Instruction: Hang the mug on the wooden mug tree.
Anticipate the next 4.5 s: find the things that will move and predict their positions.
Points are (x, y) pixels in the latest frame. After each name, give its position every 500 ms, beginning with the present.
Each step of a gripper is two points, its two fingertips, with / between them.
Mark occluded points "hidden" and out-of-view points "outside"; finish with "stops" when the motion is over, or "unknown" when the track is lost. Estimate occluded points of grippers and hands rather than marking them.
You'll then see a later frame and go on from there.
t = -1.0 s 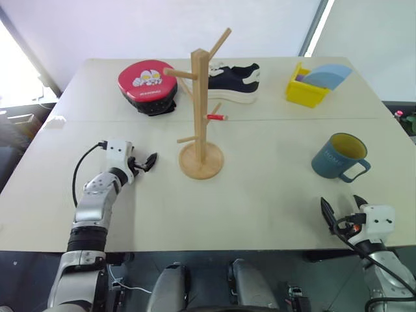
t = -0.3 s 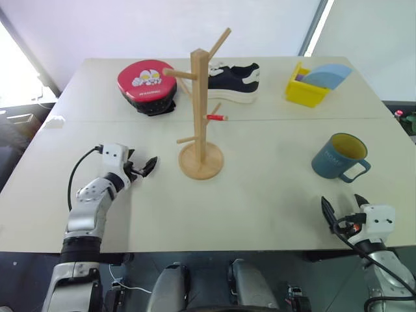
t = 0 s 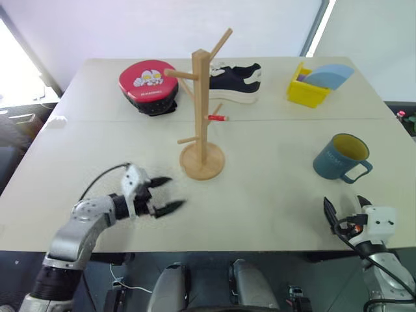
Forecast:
teal mug with yellow interior: (340, 157) (340, 157) (340, 157) (338, 155) (315, 165) (233, 161) (218, 145) (202, 137) (201, 141) (213, 142)
left gripper: (186, 201)/(173, 179) (229, 214)/(221, 180) (231, 213)/(222, 180) (231, 213)/(222, 179) (226, 207)/(216, 176) (195, 188)/(181, 162) (186, 180)/(171, 157) (181, 174)/(164, 152) (175, 163)/(158, 142) (174, 157)/(155, 138)
right gripper: (325, 196)/(358, 195) (350, 171)/(387, 175) (350, 170)/(381, 178) (348, 168)/(354, 172) (330, 173)/(335, 171) (250, 145)/(254, 140) (234, 127)/(237, 123) (215, 118)/(218, 113) (216, 128)/(226, 110) (240, 138)/(255, 114)

